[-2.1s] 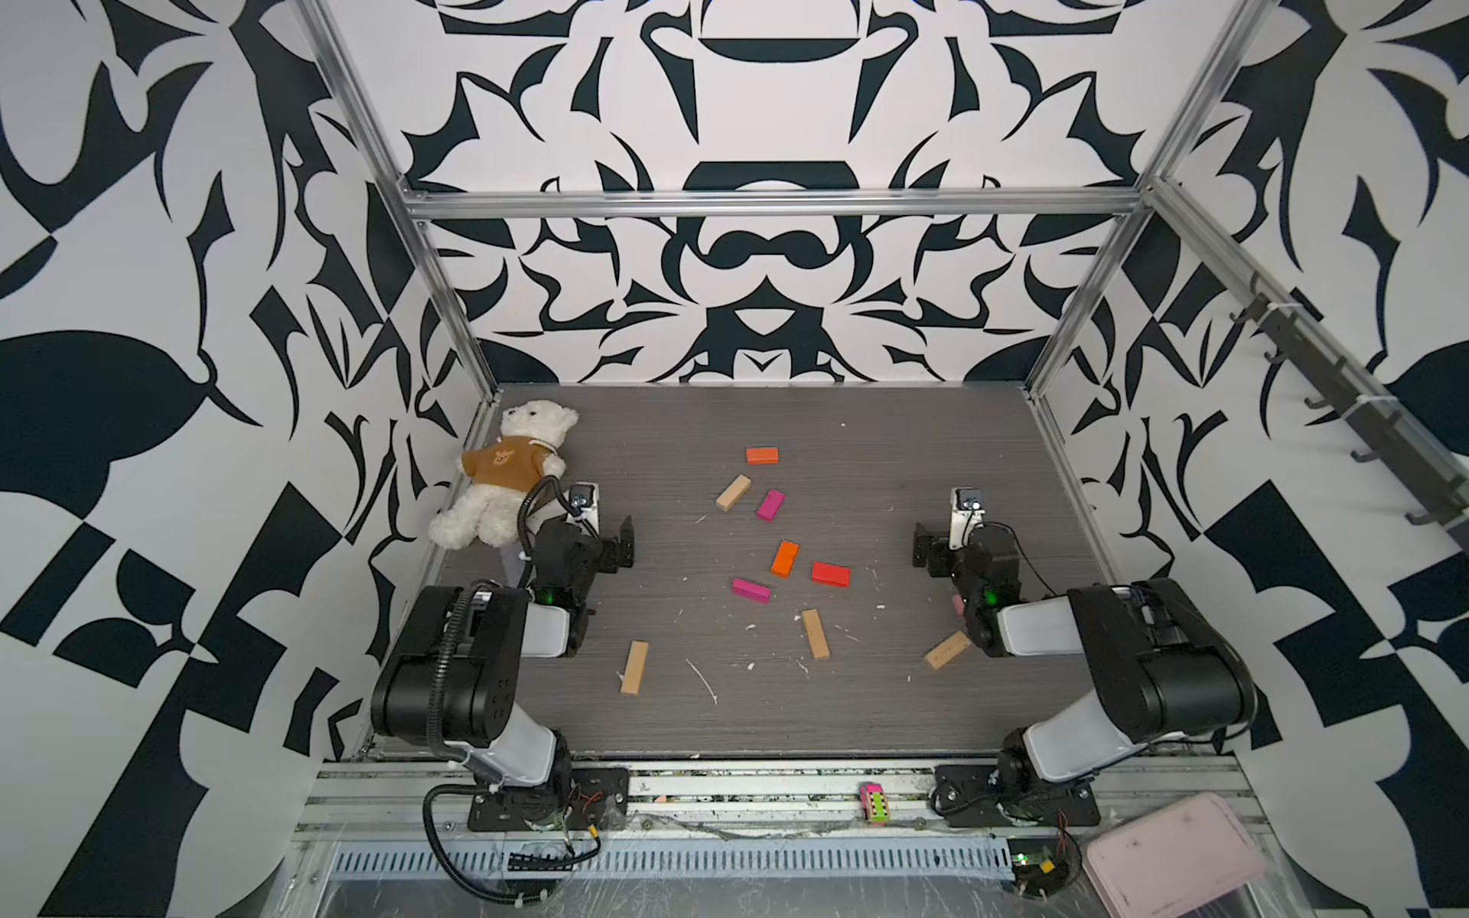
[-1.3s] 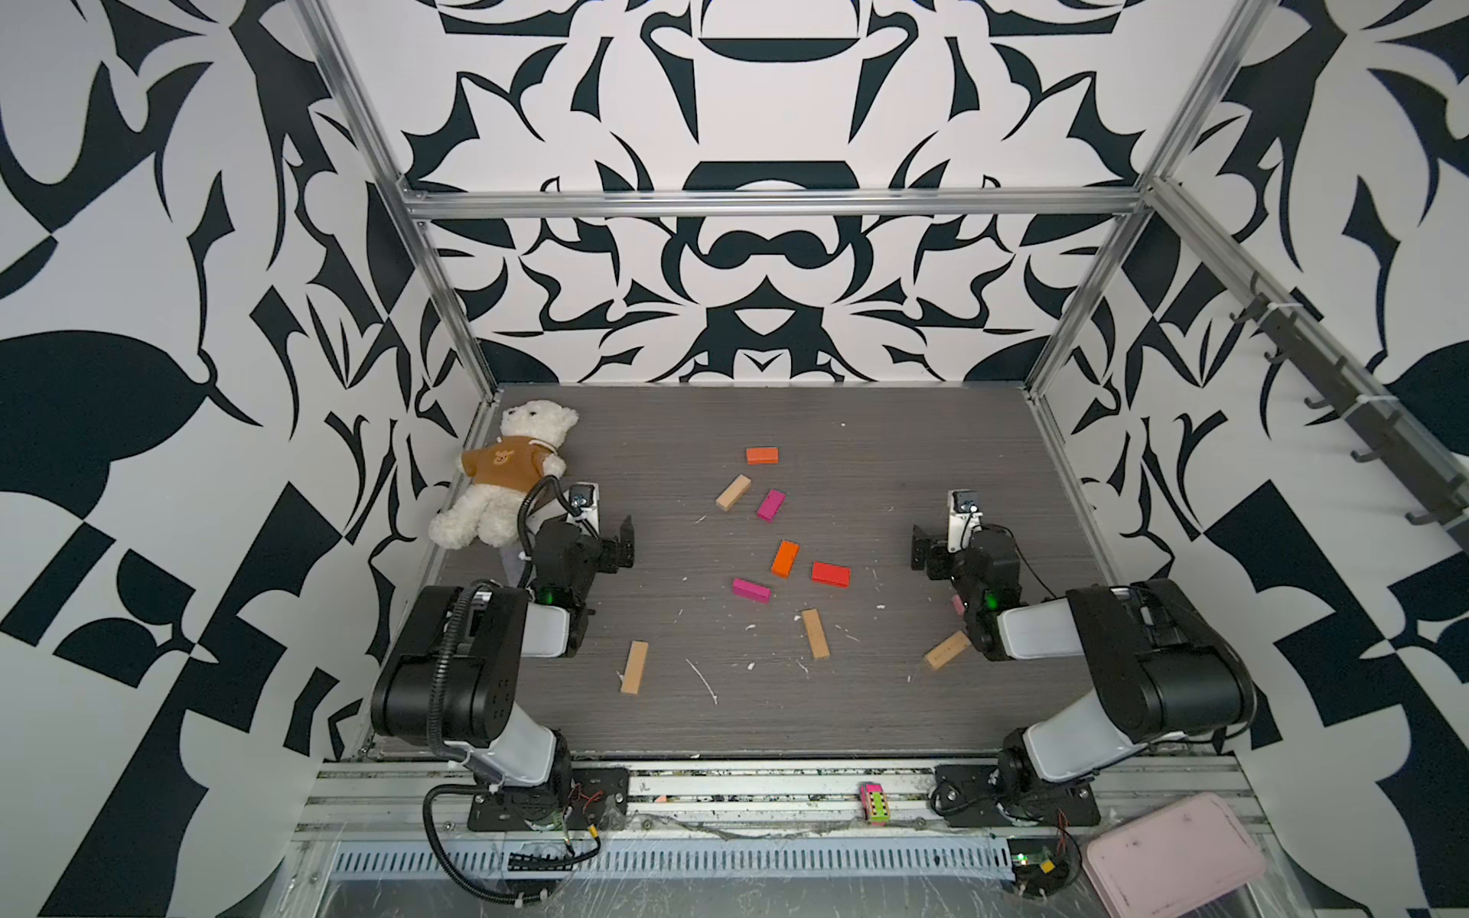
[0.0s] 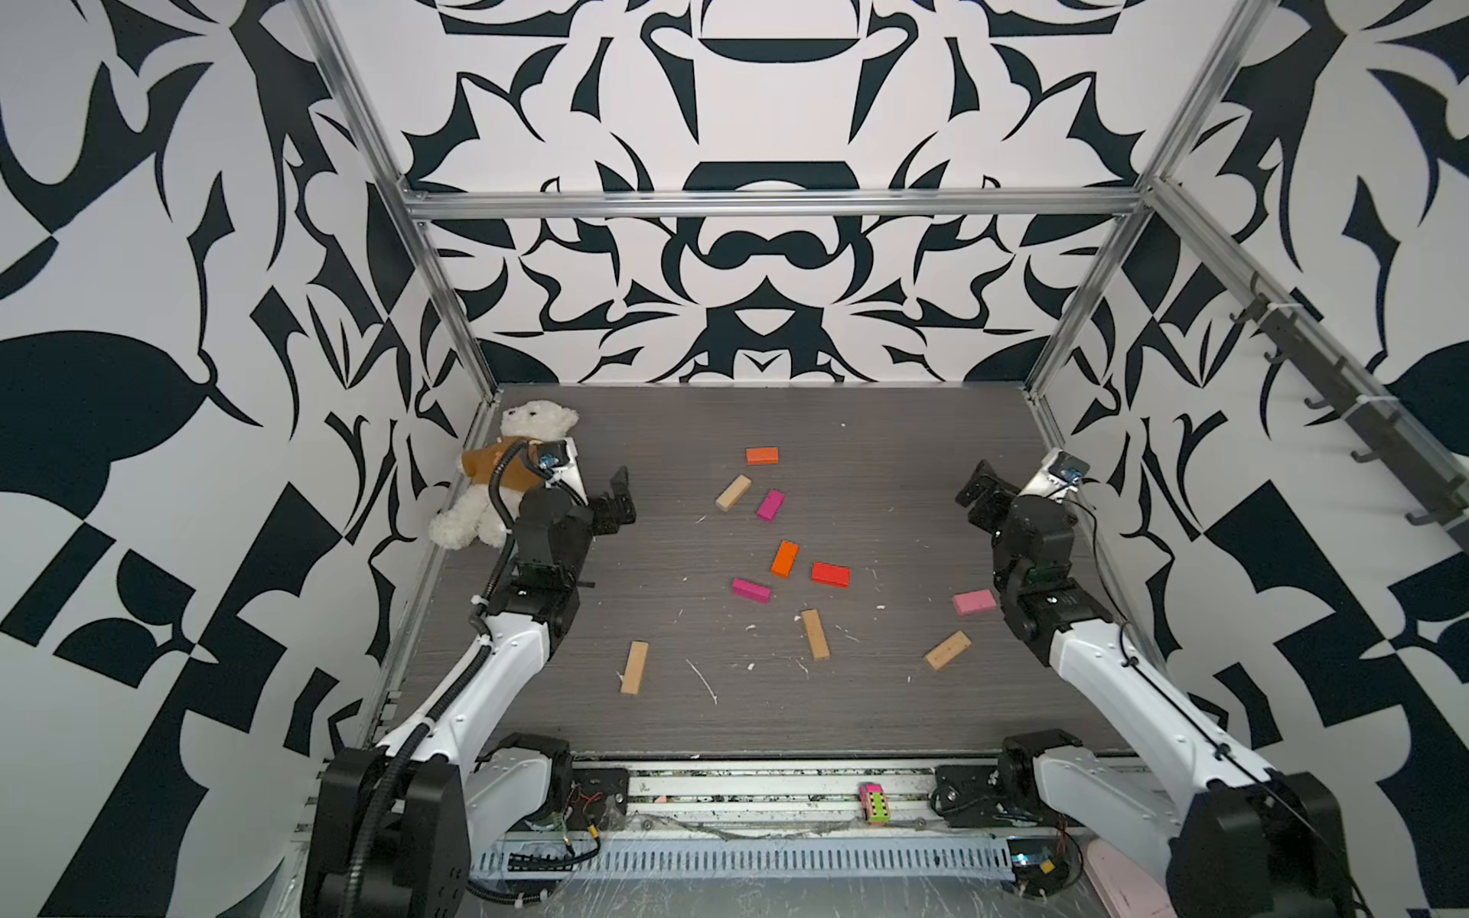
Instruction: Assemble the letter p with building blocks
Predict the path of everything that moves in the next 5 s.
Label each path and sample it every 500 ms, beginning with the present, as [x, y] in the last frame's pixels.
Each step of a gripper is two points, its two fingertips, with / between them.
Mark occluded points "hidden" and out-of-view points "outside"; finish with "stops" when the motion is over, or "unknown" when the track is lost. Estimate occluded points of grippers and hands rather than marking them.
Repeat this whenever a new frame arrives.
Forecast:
left gripper: [624, 468]/[583, 470] [677, 519]/[656, 500] [753, 585]/[753, 560] [754, 601]/[762, 577] [746, 599]/[755, 578] [729, 595]/[737, 575] [713, 591]/[720, 572] stops
right gripper: [957, 498]/[982, 464] [952, 507]/[976, 480] [920, 531]/[928, 504] [913, 540]/[915, 512] [911, 542]/[914, 514] [897, 547]/[895, 519] [882, 552]/[876, 525] [864, 565]/[855, 537] [846, 580]/[833, 550] [836, 583]/[822, 554] [828, 583]/[813, 555]

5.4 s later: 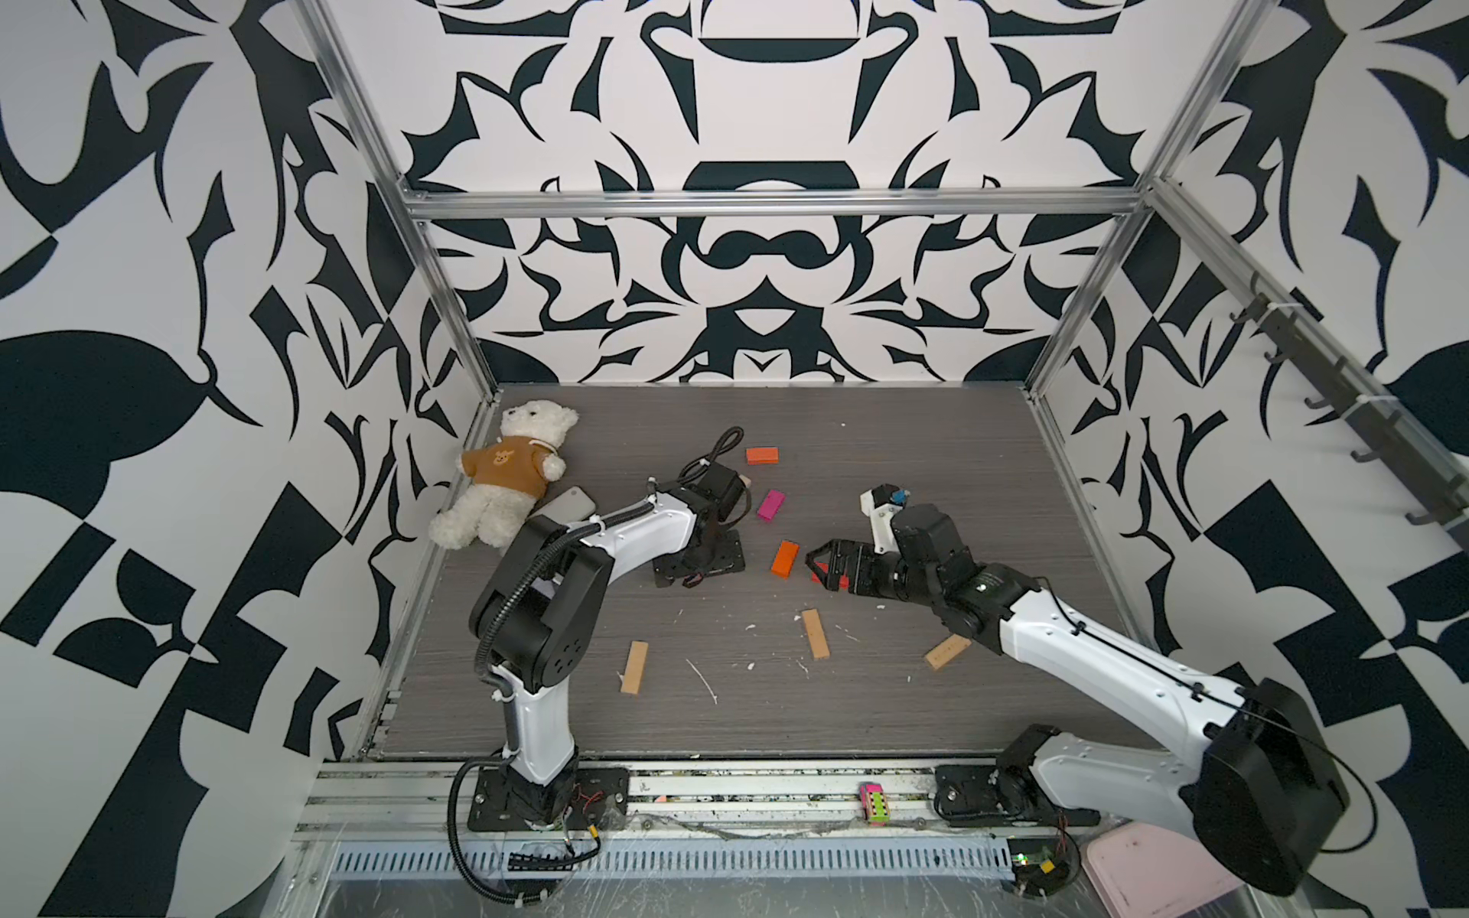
left gripper: [709, 581]/[714, 562] [708, 579]/[711, 561] [708, 583]/[710, 565] [710, 592]/[712, 574] [712, 599]/[714, 580] [716, 595]/[716, 577] [717, 590]/[717, 568] [715, 581]/[712, 556] [695, 535]/[679, 511] [696, 538]/[676, 517] [703, 546]/[682, 526]
right gripper: [822, 583]/[806, 555] [820, 585]/[806, 557] [817, 590]/[803, 562] [813, 597]/[800, 570] [810, 604]/[796, 576] [810, 604]/[796, 576] [807, 604]/[794, 576] [802, 600]/[790, 572] [782, 582]/[780, 550] [774, 577]/[789, 563] [768, 569]/[795, 569]

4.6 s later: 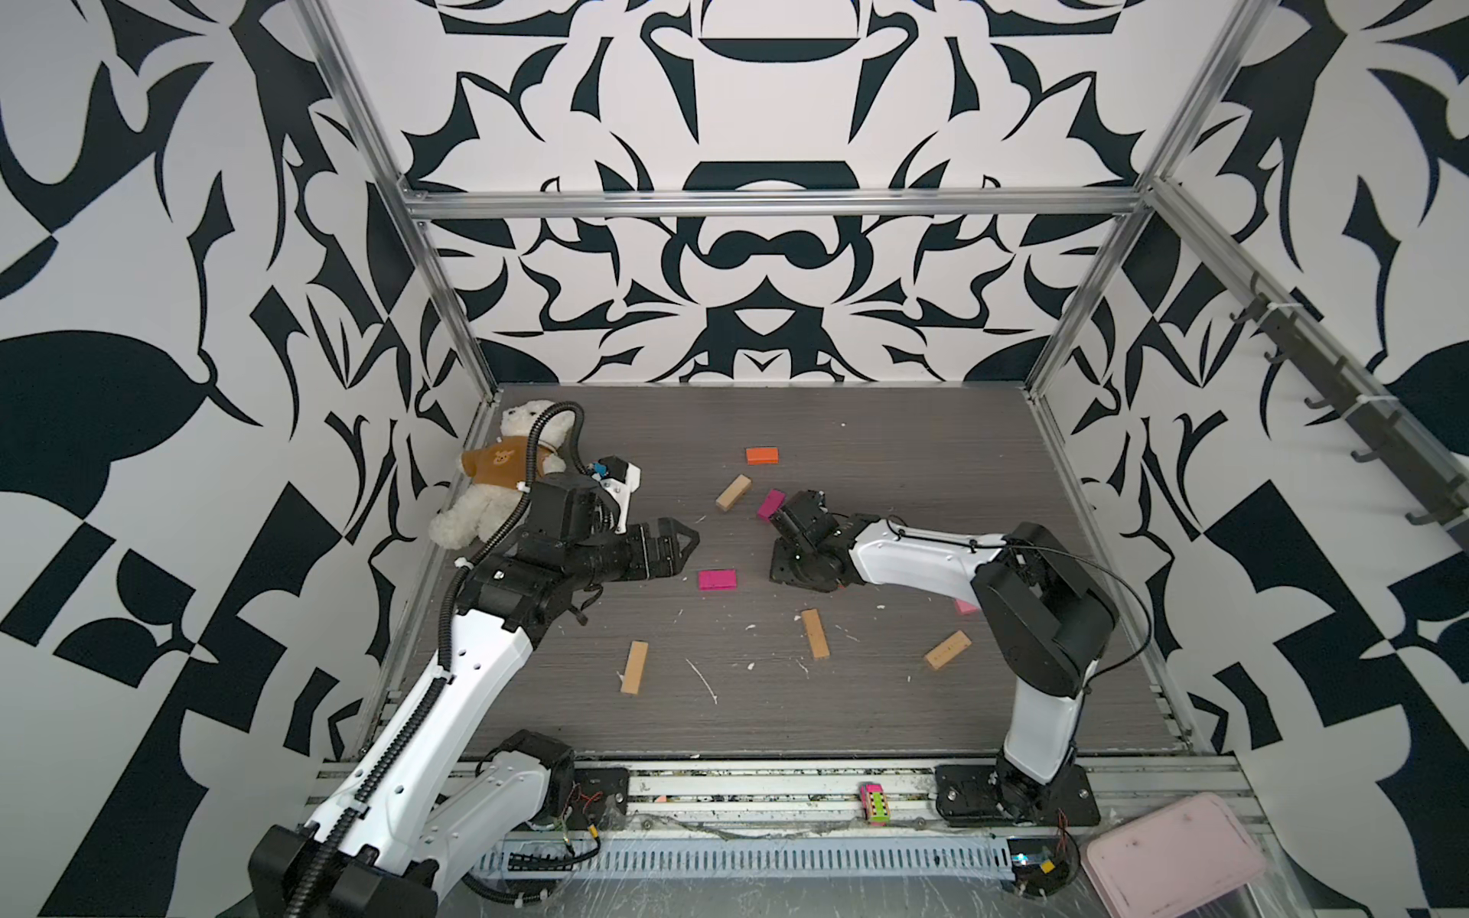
right gripper: [774, 576]/[792, 567] [767, 568]/[795, 570] [767, 571]/[791, 577] [758, 589]/[781, 593] [745, 601]/[769, 603] [738, 600]/[762, 600] [734, 594]/[762, 594] [746, 597]/[764, 599] stops

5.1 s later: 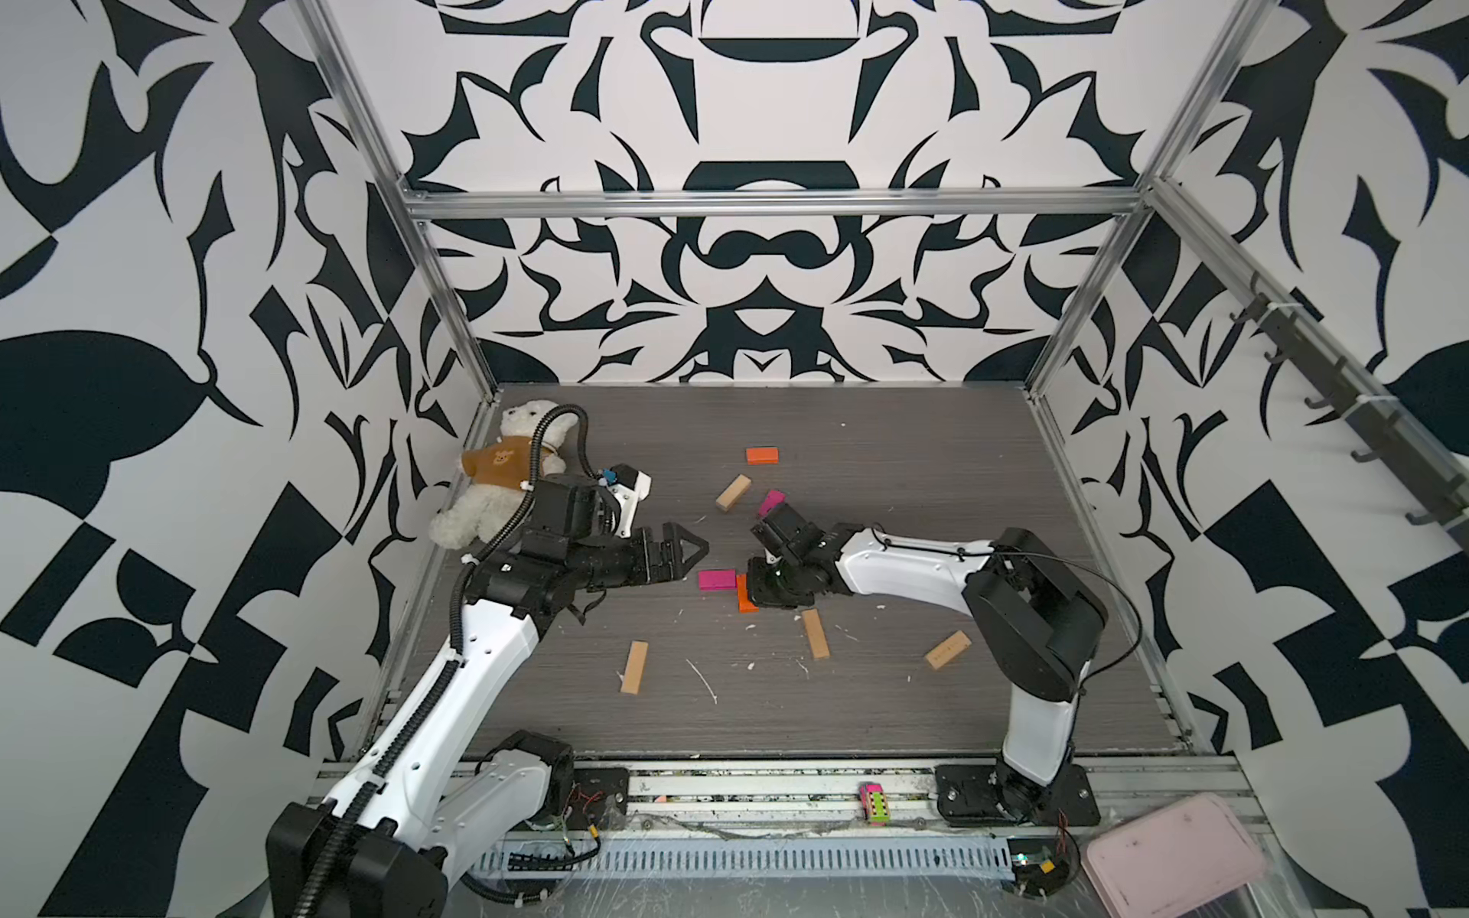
right gripper: [751, 599]/[762, 592] [748, 597]/[760, 590] [752, 592]/[760, 582] [756, 593]/[759, 577] [751, 611]/[757, 596] [747, 621]/[754, 608] [744, 620]/[751, 606] [738, 611]/[746, 598] [732, 603]/[741, 591] [727, 596]/[736, 585] [723, 592]/[732, 583]

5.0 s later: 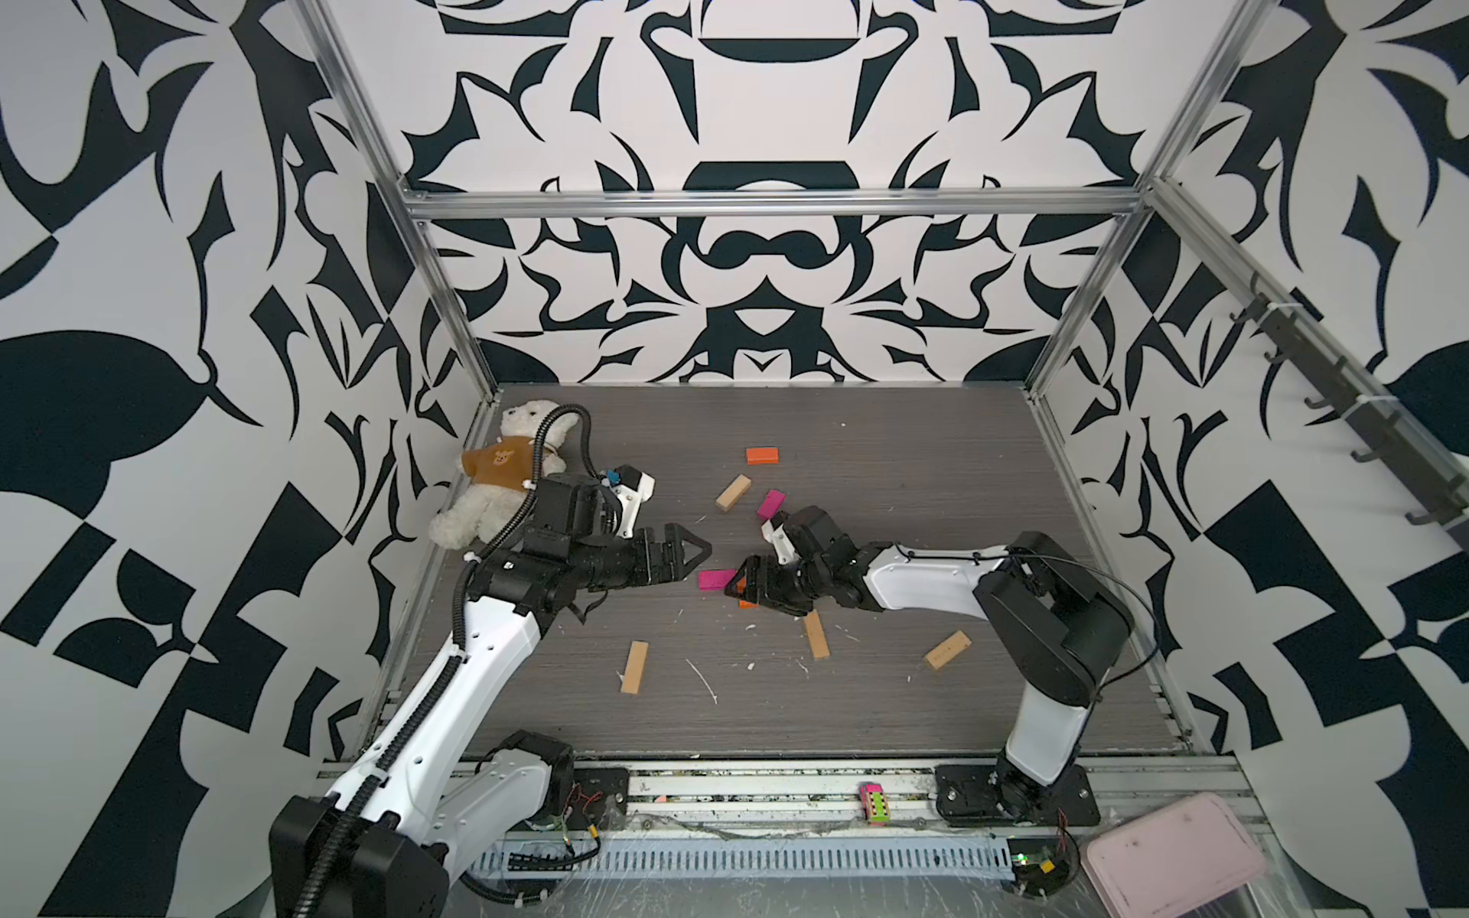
left gripper: [712, 549]/[691, 530] [721, 555]/[700, 537] [721, 555]/[700, 537] [714, 555]/[693, 537] [684, 601]/[666, 573] [670, 653]/[647, 629] [661, 674]/[633, 660] [650, 684]/[620, 677] [648, 682]/[623, 677] [655, 682]/[634, 677] [681, 677]/[660, 673]
right gripper: [723, 592]/[732, 583] [721, 592]/[730, 583] [721, 592]/[730, 583] [725, 592]/[734, 581] [758, 574]/[774, 559] [797, 600]/[817, 588] [811, 621]/[833, 608] stops

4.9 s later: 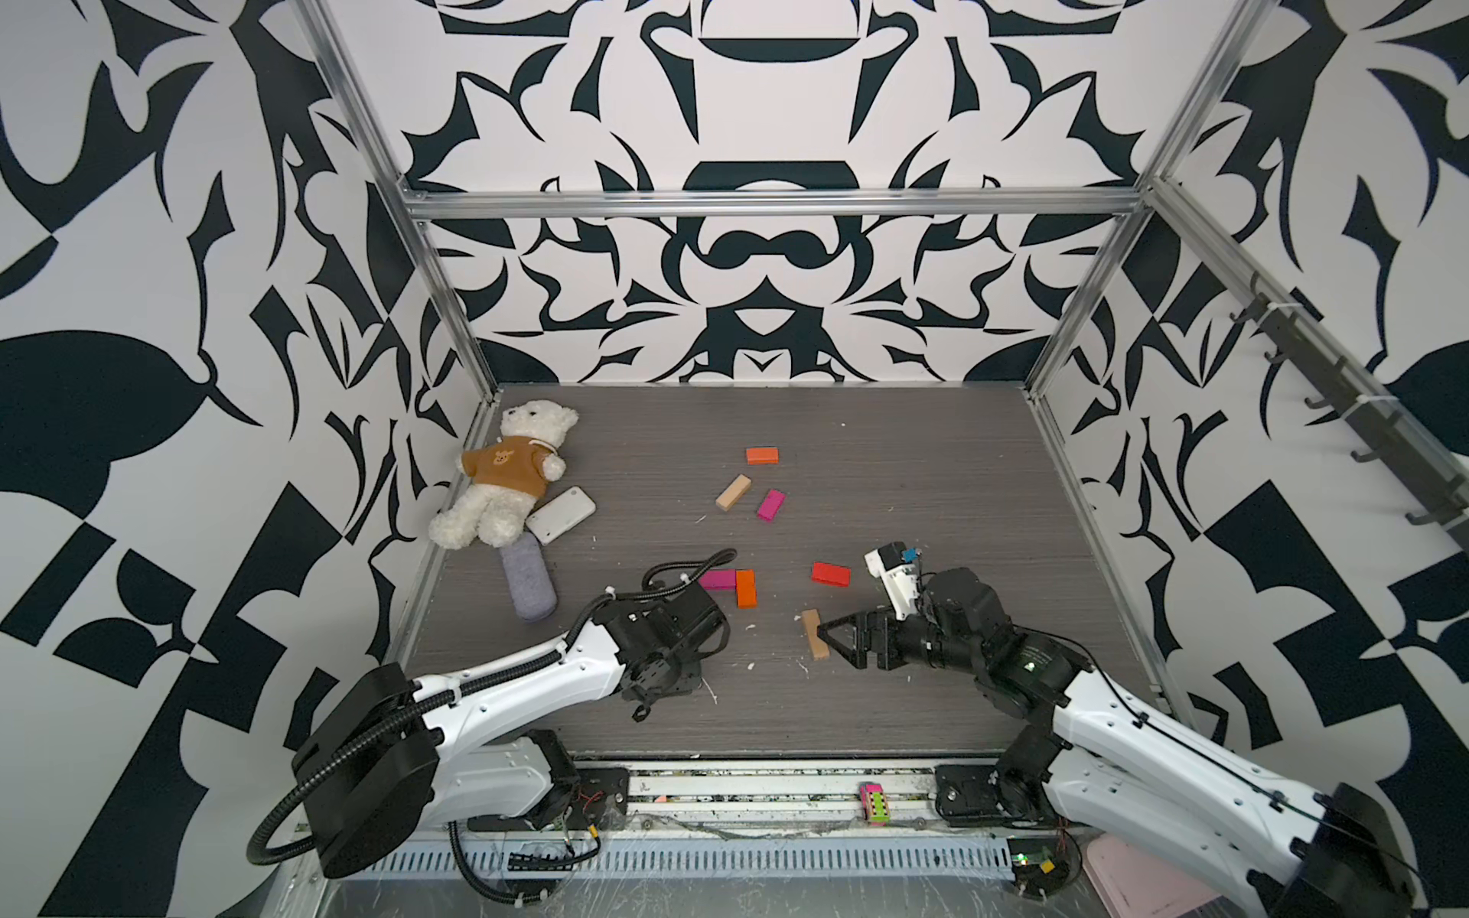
left gripper: [675, 682]/[654, 677] [704, 661]/[681, 658] [714, 647]/[692, 645] [720, 636]/[699, 633] [718, 628]/[698, 626] stops
right gripper: [817, 633]/[840, 620] [792, 626]/[813, 612] [788, 625]/[809, 611] [789, 626]/[810, 613] [788, 628]/[809, 614] [786, 632]/[807, 618] stops

